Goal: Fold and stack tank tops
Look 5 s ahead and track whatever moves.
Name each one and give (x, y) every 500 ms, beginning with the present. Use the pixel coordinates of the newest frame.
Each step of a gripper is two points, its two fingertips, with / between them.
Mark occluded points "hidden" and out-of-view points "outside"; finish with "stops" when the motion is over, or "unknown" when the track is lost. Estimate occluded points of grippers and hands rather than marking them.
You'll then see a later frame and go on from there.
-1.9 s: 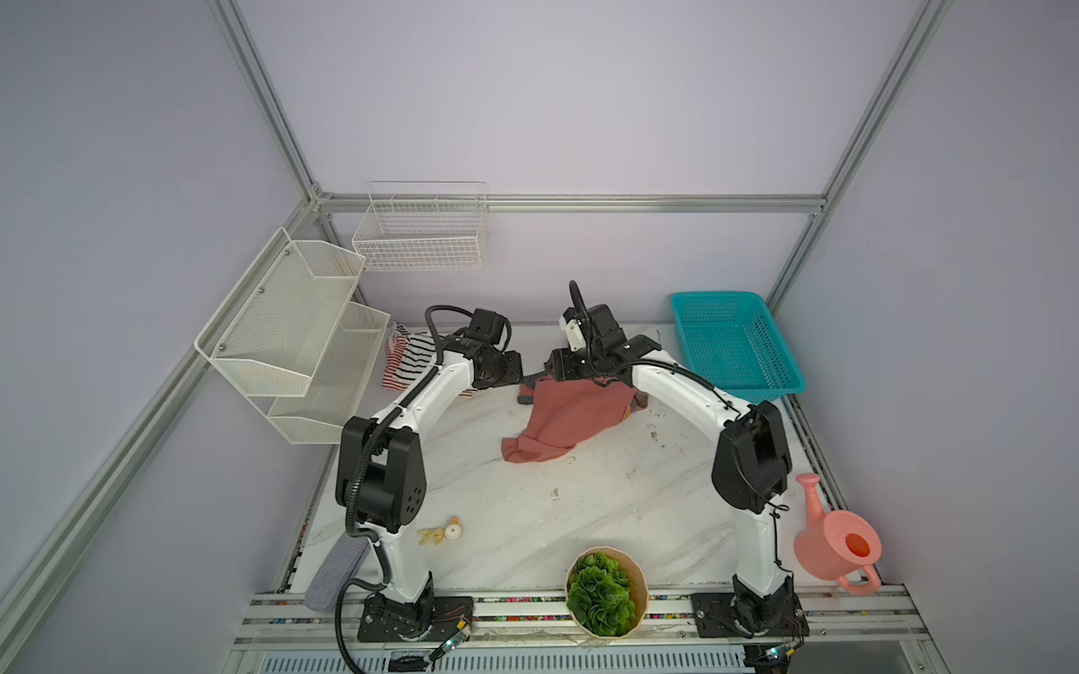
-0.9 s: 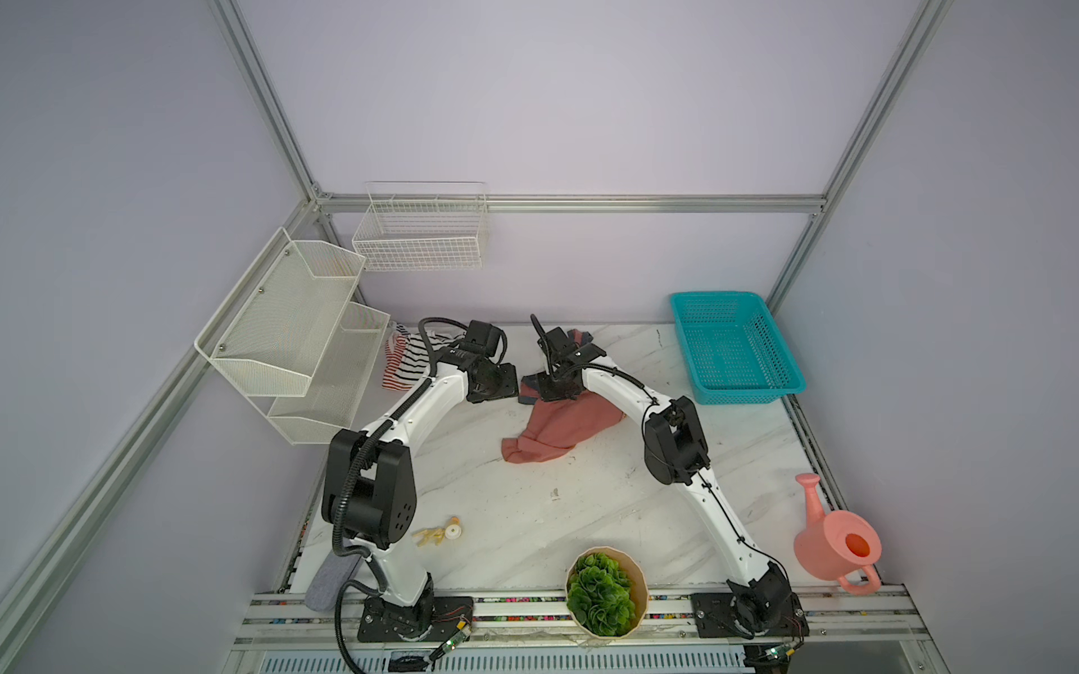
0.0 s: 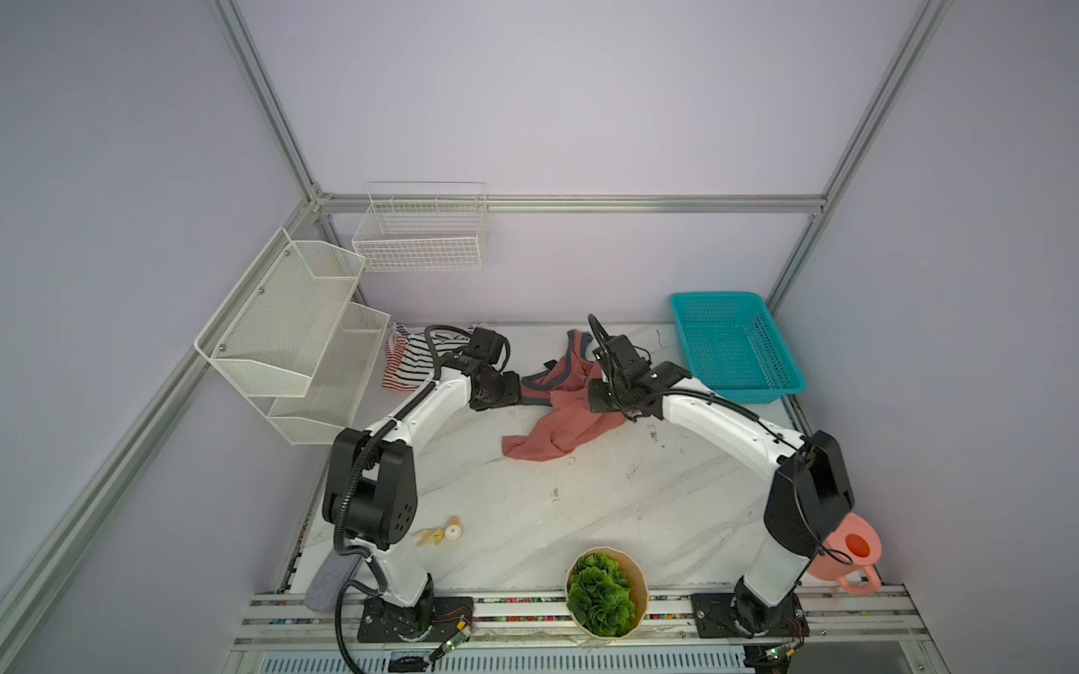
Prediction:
red tank top: (570, 406) (585, 417) (586, 427) (587, 436) (589, 436) stops
left gripper: (521, 391)/(518, 403) (537, 405)/(531, 418) (540, 420)/(533, 432) (544, 435)/(534, 446) (544, 442)/(533, 452) (543, 446)/(532, 456) (539, 455)/(522, 462) (535, 460)/(516, 463) stops
right gripper: (590, 403)/(593, 408) (630, 461)/(634, 466) (615, 456)/(620, 464) (600, 450)/(606, 462) (593, 471)/(601, 482) (595, 489)/(605, 499) (605, 487)/(611, 495) (622, 485)/(627, 492) (641, 486)/(646, 493) (655, 490)/(660, 497) (642, 468)/(648, 478)

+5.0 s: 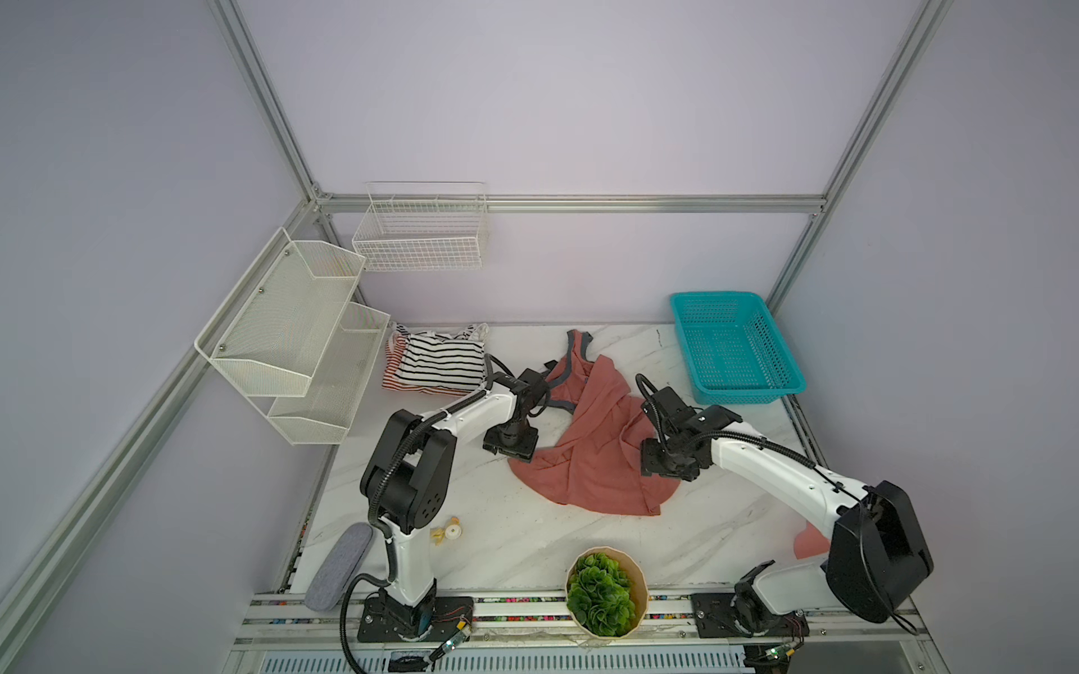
red tank top: (597, 440) (597, 440) (597, 440) (597, 440) (597, 440) (597, 440) (597, 440) (597, 440) (599, 438) (597, 379) (602, 342)
left gripper: (531, 460)/(513, 458) (531, 460)/(513, 458) (531, 460)/(513, 458) (531, 460)/(513, 458) (531, 460)/(513, 458) (531, 457)/(514, 456) (530, 458)/(513, 455) (526, 465)/(514, 462) (518, 462)/(514, 462) (526, 329)/(526, 334) (503, 247)/(506, 252)
right gripper: (641, 467)/(647, 477) (649, 462)/(654, 473) (663, 467)/(671, 479) (661, 470)/(673, 482) (668, 470)/(676, 484) (669, 469)/(675, 479) (669, 468)/(674, 476) (669, 468)/(673, 473) (673, 452)/(674, 457) (696, 334)/(696, 339) (722, 246)/(719, 251)

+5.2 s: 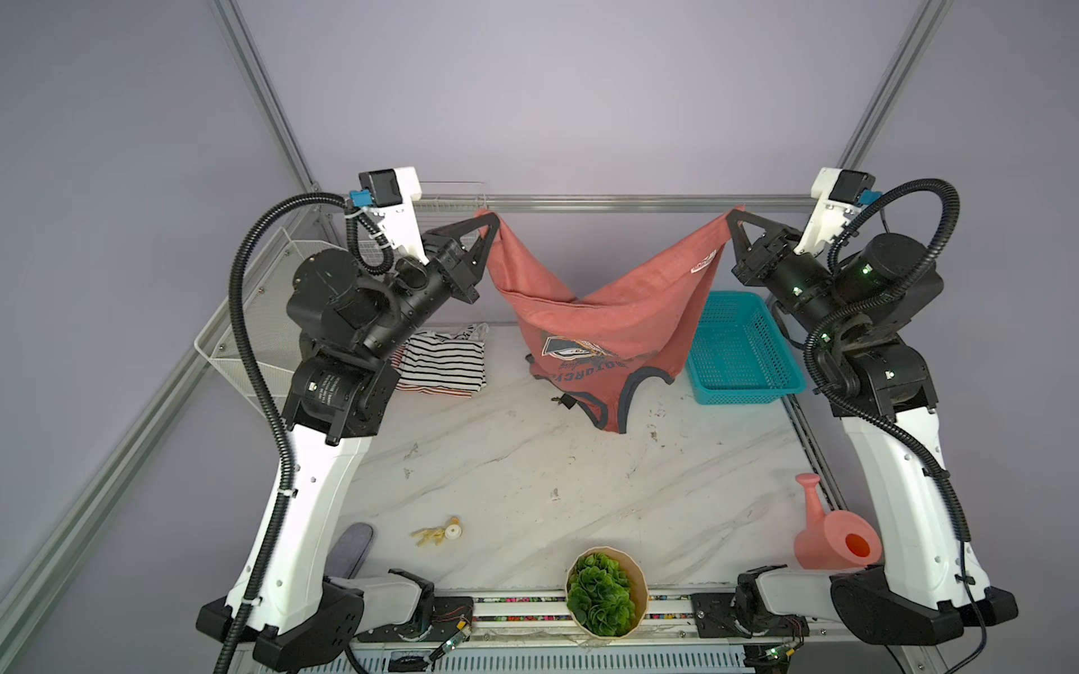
red tank top: (604, 327) (570, 378) (577, 336) (561, 284) (597, 342) (593, 340) (590, 296) (581, 304) (579, 339) (586, 380) (581, 410)
left gripper: (494, 214)/(497, 219) (506, 266)/(508, 271) (508, 236)/(510, 241) (490, 191)/(493, 196) (499, 270)/(501, 275) (502, 221)/(504, 226) (496, 193)/(499, 198) (495, 220)/(499, 225) (506, 280)/(508, 285) (526, 370)/(526, 375) (527, 439)/(527, 444)
right gripper: (732, 211)/(728, 216) (678, 248)/(676, 253) (661, 208)/(659, 213) (681, 202)/(678, 207) (701, 238)/(698, 243) (696, 197)/(693, 202) (679, 171)/(675, 176) (673, 201)/(670, 206) (679, 257)/(676, 262) (681, 334)/(679, 339) (677, 405)/(678, 411)

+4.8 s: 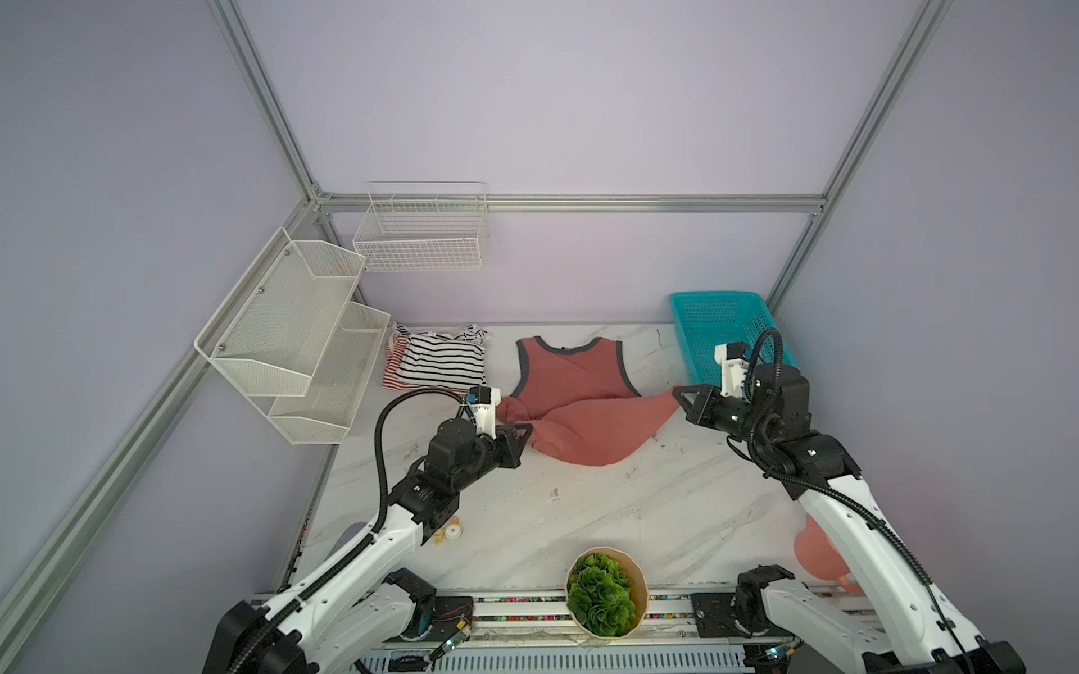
red tank top: (582, 404) (580, 420) (577, 438) (577, 445) (573, 448) (573, 448) (574, 448) (576, 450) (584, 451) (600, 447) (603, 445)
left gripper: (531, 425)/(531, 430) (521, 460)/(521, 465) (523, 489)/(523, 497) (529, 505)/(529, 514) (518, 522)/(518, 531) (575, 361)/(573, 381) (550, 345)/(545, 358) (551, 358)/(545, 367) (536, 390)/(530, 397) (540, 431)/(535, 436) (540, 462)/(533, 468)
right gripper: (674, 389)/(674, 394) (681, 430)/(683, 435) (690, 445)/(693, 453) (681, 438)/(685, 447) (637, 438)/(642, 448) (622, 420)/(629, 430) (620, 418)/(629, 426) (629, 418)/(635, 424) (630, 403)/(635, 408) (620, 376)/(625, 381) (606, 363)/(613, 369)

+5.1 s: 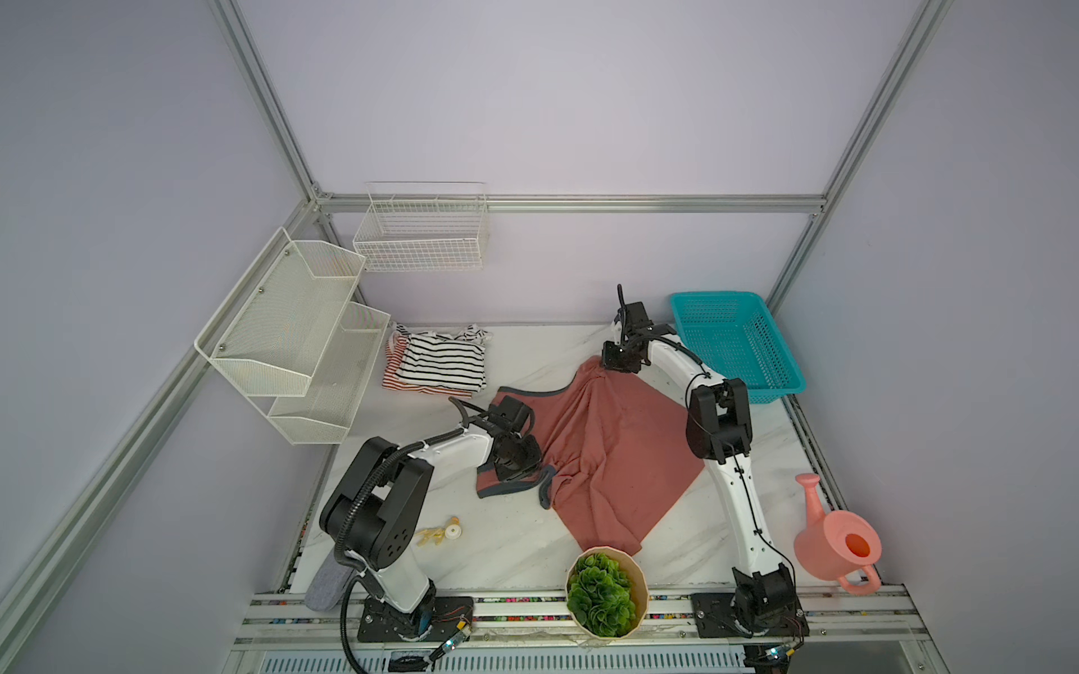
red tank top: (602, 445) (602, 445) (601, 445) (593, 446) (580, 450) (578, 441) stops
left gripper: (538, 467)/(531, 473) (535, 422)/(517, 433) (521, 411)/(506, 421) (494, 413)/(487, 418) (464, 420)/(457, 425) (450, 413)/(443, 418) (459, 399)/(448, 406) (502, 371)/(482, 382) (539, 450)/(519, 457) (539, 492)/(518, 495) (540, 513)/(518, 514)
right gripper: (604, 362)/(610, 369) (629, 375)/(633, 387) (637, 417)/(644, 427) (637, 428)/(642, 433) (631, 415)/(636, 420) (636, 391)/(641, 396) (637, 389)/(644, 394) (652, 388)/(659, 399) (656, 450)/(666, 462) (678, 492)/(696, 507) (677, 500)/(699, 516)

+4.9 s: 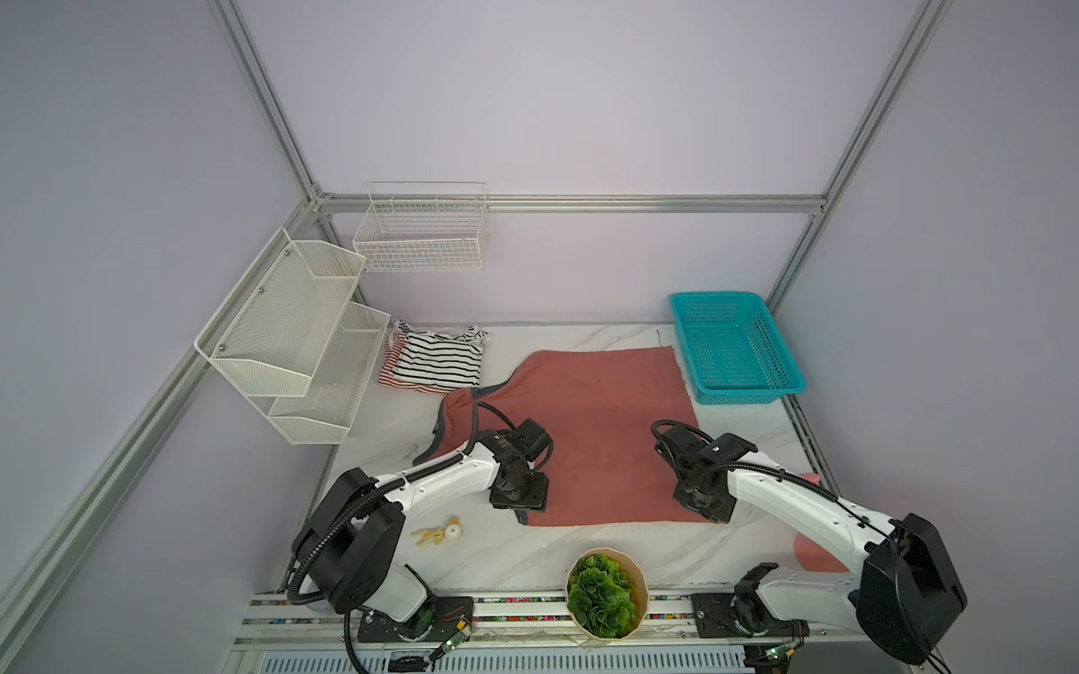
left gripper: (541, 511)/(518, 512) (534, 521)/(518, 521) (528, 514)/(523, 514) (535, 480)/(530, 481) (530, 449)/(525, 450) (527, 442)/(522, 444) (522, 438)/(517, 441) stops
right gripper: (678, 500)/(700, 516) (674, 500)/(698, 516) (675, 501)/(697, 515) (677, 506)/(700, 519) (681, 516)/(701, 525) (682, 523)/(697, 530) (679, 526)/(692, 533) (676, 532)/(690, 539) (679, 545)/(693, 554) (686, 557)/(698, 565) (687, 559)/(699, 567)

